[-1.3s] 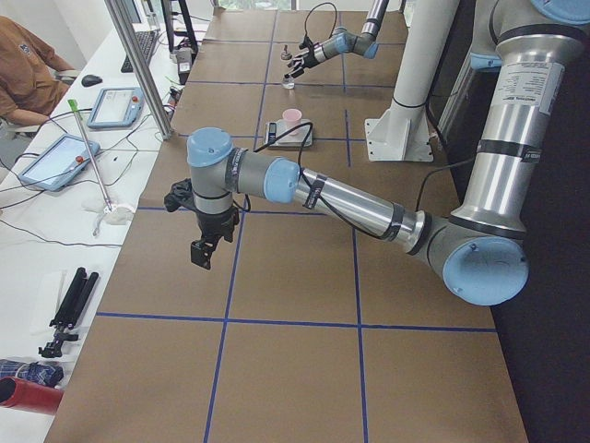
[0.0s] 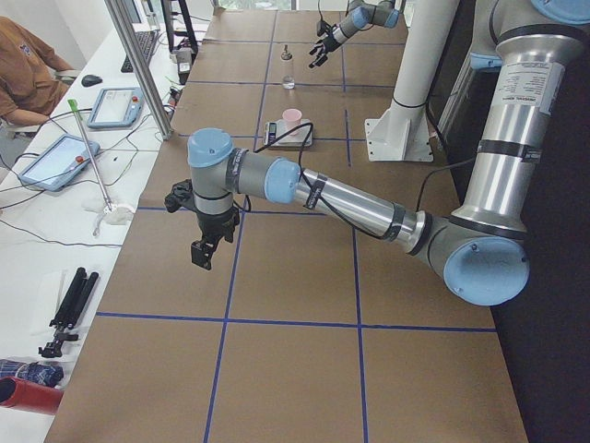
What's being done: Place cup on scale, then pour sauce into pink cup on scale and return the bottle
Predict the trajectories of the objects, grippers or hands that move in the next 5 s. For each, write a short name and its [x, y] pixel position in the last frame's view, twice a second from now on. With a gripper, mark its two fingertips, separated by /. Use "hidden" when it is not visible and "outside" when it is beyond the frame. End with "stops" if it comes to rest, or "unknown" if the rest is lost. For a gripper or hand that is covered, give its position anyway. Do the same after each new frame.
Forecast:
robot's left gripper: [208, 267]/[228, 243] [207, 266]/[228, 242] [207, 266]/[228, 241] [207, 266]/[228, 242] [210, 270]/[230, 245] [223, 288]/[241, 261] [253, 325]/[268, 295] [254, 338]/[270, 306] [253, 337]/[268, 305] [250, 335]/[265, 303] [242, 329]/[255, 297]
robot's right gripper: [314, 65]/[315, 53] [323, 52]/[324, 37] [318, 43]/[317, 28] [309, 24]/[305, 10] [300, 3]/outside outside [307, 5]/outside [303, 6]/outside [302, 7]/outside stops

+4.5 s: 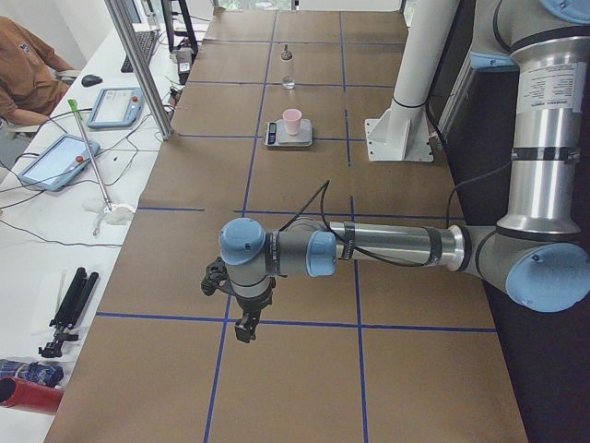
robot's left gripper: [251, 335]/[266, 303] [243, 330]/[255, 297] [242, 323]/[252, 290] [242, 319]/[249, 286] stops

